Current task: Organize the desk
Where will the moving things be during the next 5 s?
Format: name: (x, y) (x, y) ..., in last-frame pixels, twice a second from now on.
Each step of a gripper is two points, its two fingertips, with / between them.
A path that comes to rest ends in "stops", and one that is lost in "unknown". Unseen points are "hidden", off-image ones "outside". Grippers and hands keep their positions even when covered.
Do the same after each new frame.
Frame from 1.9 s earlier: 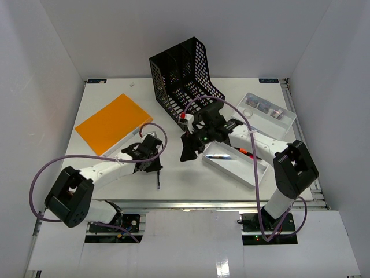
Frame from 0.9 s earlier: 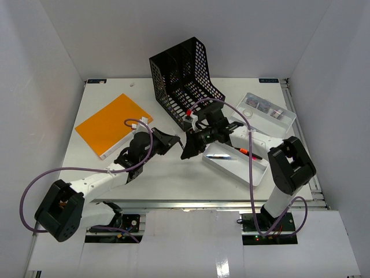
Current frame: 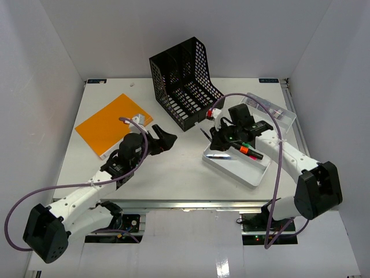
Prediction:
purple pen: (206, 134) (228, 162) (233, 168) (233, 168) (233, 169) (233, 169) (233, 169) (233, 169) (233, 169) hidden hidden
orange folder: (113, 125) (113, 125) (113, 125) (113, 125) (113, 125) (114, 125) (118, 123) (122, 121) (124, 121) stops
robot's left gripper: (161, 140)/(176, 136) (142, 138)/(160, 144) (131, 132)/(146, 140) (114, 130)/(132, 129) (91, 161)/(97, 146) (96, 158)/(100, 148) (104, 150)/(104, 150) (112, 146)/(112, 146) (115, 143)/(115, 143) (116, 146)/(117, 146) (119, 158)/(120, 153)
robot's right gripper: (211, 148)/(212, 147) (240, 173)/(242, 169) (235, 164)/(241, 149) (222, 161)/(225, 147) (222, 163)/(225, 149) (225, 162)/(228, 149) (227, 162)/(229, 149) (222, 160)/(222, 146) (179, 161)/(174, 143) (150, 154)/(144, 139) (144, 143)/(139, 127)

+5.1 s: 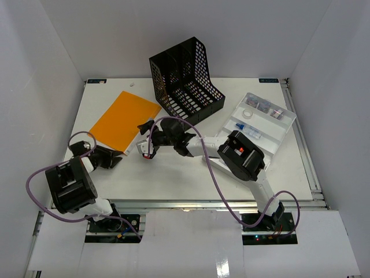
orange folder: (125, 122) (124, 122) (125, 121) (124, 119) (124, 119) (132, 124) (114, 111) (149, 70) (181, 42) (182, 41) (175, 54)
robot's left gripper: (121, 158)/(122, 152) (121, 152)/(122, 150) (120, 149)/(120, 149) (119, 144)/(119, 144) (119, 144)/(119, 144) (103, 135)/(108, 123) (80, 126)/(89, 112) (79, 125)/(89, 111) (94, 145)/(104, 132) (96, 146)/(106, 135) (96, 146)/(107, 135)
robot's right gripper: (143, 143)/(138, 127) (141, 143)/(137, 126) (142, 146)/(136, 130) (139, 153)/(132, 139) (123, 139)/(120, 132) (129, 143)/(129, 143) (112, 105)/(112, 104) (164, 52)/(165, 52) (198, 22)/(198, 22) (201, 19)/(201, 19) (187, 37)/(187, 37)

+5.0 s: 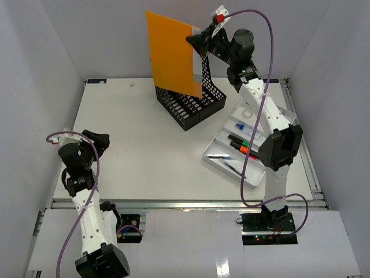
orange folder: (175, 55) (185, 40) (195, 37) (189, 51) (180, 64) (174, 74) (172, 73) (170, 72) (168, 73) (164, 72) (161, 71)
black mesh file rack: (187, 84) (187, 84) (187, 84) (186, 84) (186, 84) (185, 85) (184, 85) (183, 85) (180, 85) (178, 85) (175, 85)
robot's left gripper: (97, 145)/(107, 135) (97, 145)/(107, 134) (97, 145)/(108, 135) (98, 146)/(108, 135) (98, 146)/(109, 135) (99, 146)/(109, 135) (99, 146)/(109, 135) (99, 146)/(109, 135) (99, 146)/(109, 136) (100, 146)/(110, 135) (112, 146)/(120, 137)
robot's right gripper: (187, 37)/(188, 37) (203, 18)/(203, 18) (212, 22)/(212, 22) (197, 37)/(197, 37) (182, 50)/(182, 50) (181, 57)/(181, 57) (180, 60)/(180, 60) (177, 59)/(178, 58) (173, 61)/(173, 61) (170, 59)/(171, 59) (168, 58)/(168, 58)

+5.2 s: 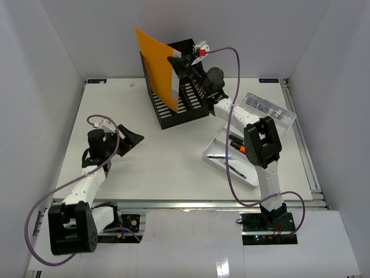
orange folder: (160, 70) (161, 70) (160, 70) (159, 69) (158, 69) (156, 69) (163, 74) (171, 80) stops
black mesh file rack: (173, 85) (173, 85) (173, 83) (172, 81) (170, 80) (167, 78) (174, 81) (181, 84) stops
robot's left gripper: (133, 144)/(142, 136) (155, 121)/(163, 114) (163, 117)/(164, 116) (167, 115)/(168, 114) (167, 115)/(168, 114) (168, 115)/(169, 114) (169, 116)/(170, 115) (173, 119)/(180, 115) (162, 102)/(177, 97) (142, 132)/(158, 136) (139, 140)/(155, 146)
robot's right gripper: (168, 57)/(168, 57) (169, 57)/(169, 56) (169, 56)/(169, 56) (167, 57)/(167, 57) (168, 51)/(168, 51) (167, 52)/(167, 52) (167, 73)/(169, 71) (182, 78)/(191, 63) (207, 108)/(217, 92) (242, 145)/(259, 134) (258, 150)/(278, 146)

